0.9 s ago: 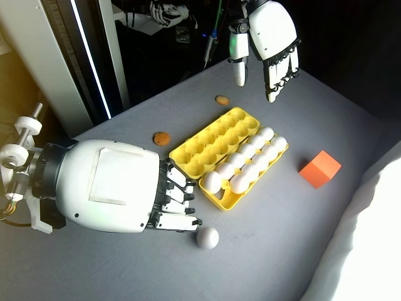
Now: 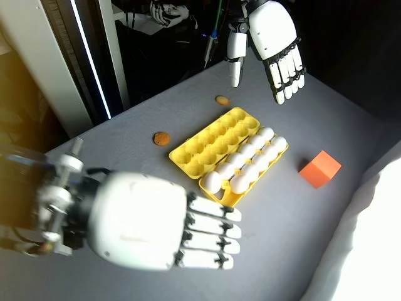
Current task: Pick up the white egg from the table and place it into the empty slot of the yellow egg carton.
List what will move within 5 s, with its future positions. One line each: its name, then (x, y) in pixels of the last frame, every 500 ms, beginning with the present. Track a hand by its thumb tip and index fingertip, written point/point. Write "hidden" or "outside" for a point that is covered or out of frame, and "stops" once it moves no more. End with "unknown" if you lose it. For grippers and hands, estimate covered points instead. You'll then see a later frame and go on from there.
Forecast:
left robot hand: (176, 205)/(241, 216) (187, 214)/(244, 225) (199, 222)/(247, 234) (206, 226)/(248, 235) (202, 227)/(239, 232) (201, 232)/(229, 241) (201, 232)/(226, 240) (201, 233)/(223, 239) (206, 231)/(226, 236) (217, 216)/(238, 221) (219, 191)/(238, 193)
right robot hand: (234, 87)/(281, 103) (235, 87)/(279, 103) (236, 87)/(277, 103) (236, 87)/(276, 103) (236, 87)/(273, 103) stops

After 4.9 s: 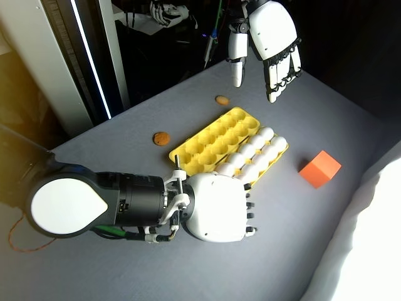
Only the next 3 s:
left robot hand: (219, 191)/(238, 194) (220, 190)/(240, 190) (222, 188)/(242, 187) (221, 188)/(246, 187) (221, 187)/(251, 187) (222, 198)/(269, 199) (189, 177)/(217, 176)

